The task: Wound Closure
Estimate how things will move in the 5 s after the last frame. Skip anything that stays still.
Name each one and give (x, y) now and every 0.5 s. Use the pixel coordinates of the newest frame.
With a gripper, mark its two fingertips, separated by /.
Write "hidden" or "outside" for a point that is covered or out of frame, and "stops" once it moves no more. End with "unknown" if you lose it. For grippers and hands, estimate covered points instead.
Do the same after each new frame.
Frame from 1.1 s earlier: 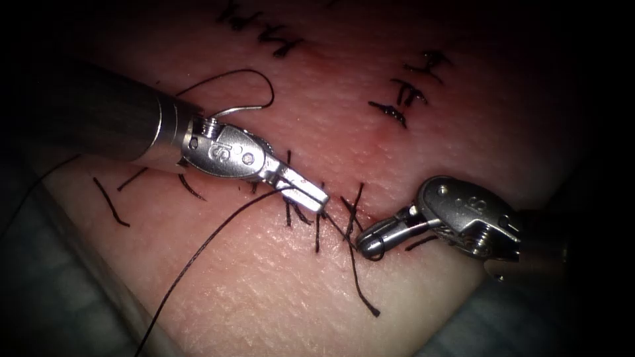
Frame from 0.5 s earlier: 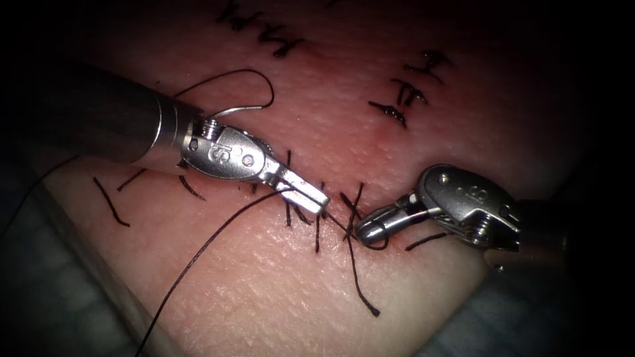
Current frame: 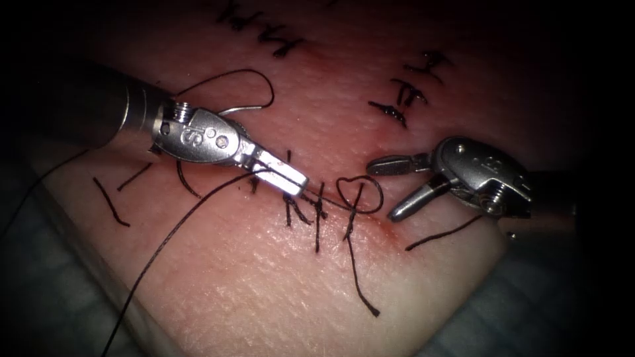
black suture thread: (258, 174) (247, 126) (252, 119) (250, 142) (258, 179) (268, 190) (284, 180) stops
left gripper: (306, 182)/(300, 194) (303, 137)/(297, 150) (314, 128)/(308, 141) (308, 151)/(302, 165) (305, 188)/(299, 201) (313, 197)/(308, 210) (335, 185)/(330, 197) (342, 177)/(336, 190) (346, 177)/(340, 190) (345, 179)/(339, 192) (339, 182)/(333, 195)
right gripper: (368, 168)/(390, 217) (379, 194)/(396, 236) (341, 235)/(345, 243) (302, 204)/(306, 212) (297, 166)/(299, 174) (299, 156)/(303, 164) (318, 172)/(323, 181) (337, 211)/(342, 218) (345, 254)/(359, 264) (325, 255)/(369, 286) (323, 281)/(369, 308)

